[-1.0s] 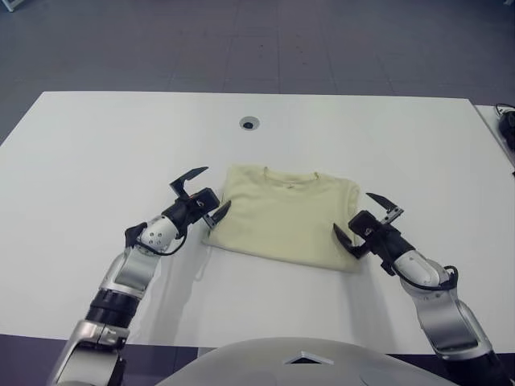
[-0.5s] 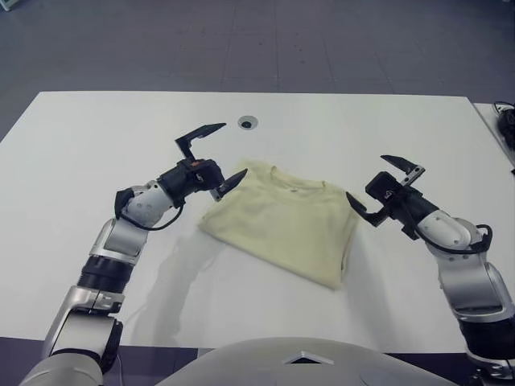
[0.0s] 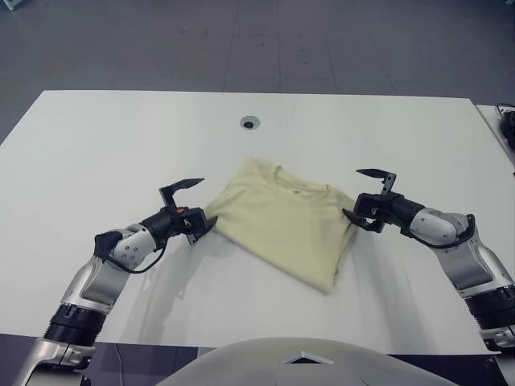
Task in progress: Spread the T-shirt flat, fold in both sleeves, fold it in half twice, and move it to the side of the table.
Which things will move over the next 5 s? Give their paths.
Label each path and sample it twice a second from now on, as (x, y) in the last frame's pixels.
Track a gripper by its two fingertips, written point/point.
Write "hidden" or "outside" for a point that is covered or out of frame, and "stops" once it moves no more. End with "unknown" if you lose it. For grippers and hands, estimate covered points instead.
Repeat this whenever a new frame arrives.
pale yellow T-shirt: (283, 223) (275, 219) (267, 215) (266, 214) (265, 214) (265, 215) (265, 215) (267, 221) (269, 228) (271, 234) (274, 242)
left gripper: (204, 179)/(218, 216) (219, 156)/(222, 192) (233, 134)/(227, 167) (219, 123)/(226, 165) (218, 150)/(225, 194) (223, 186)/(225, 229) (227, 222)/(224, 265) (227, 244)/(224, 277) (226, 262)/(224, 283) (225, 280)/(224, 289) (224, 266)/(226, 273)
right gripper: (356, 170)/(342, 209) (350, 174)/(332, 216) (344, 177)/(322, 222) (338, 215)/(325, 262) (328, 229)/(322, 267) (318, 235)/(317, 263) (308, 241)/(312, 258) (310, 250)/(316, 264) (316, 260)/(322, 272) (322, 270)/(328, 281) (323, 254)/(326, 265)

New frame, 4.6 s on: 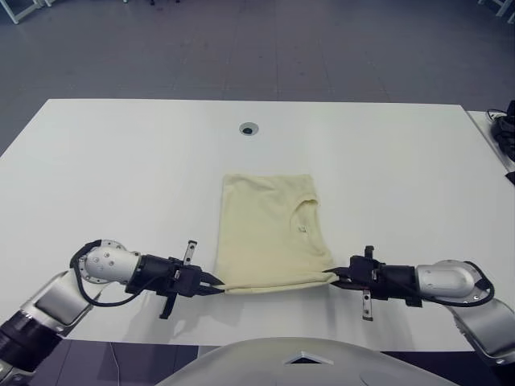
pale yellow T-shirt: (272, 236) (274, 244) (276, 252) (277, 256) (277, 251) (277, 247) (292, 206) (415, 180) (444, 179) stops
left gripper: (224, 284)/(224, 290) (224, 261)/(226, 268) (224, 238)/(228, 246) (225, 223)/(229, 232) (222, 209)/(228, 219) (204, 158)/(222, 176) (178, 104)/(215, 127) (185, 113)/(224, 133) (173, 107)/(224, 125) (191, 129)/(223, 136) (220, 140)/(228, 142)
right gripper: (323, 272)/(329, 282) (324, 249)/(325, 260) (325, 227)/(321, 238) (322, 212)/(315, 223) (319, 198)/(310, 208) (304, 203)/(295, 210) (285, 196)/(283, 201) (406, 173)/(402, 176) (400, 138)/(358, 151) (381, 142)/(351, 150) (378, 151)/(372, 154)

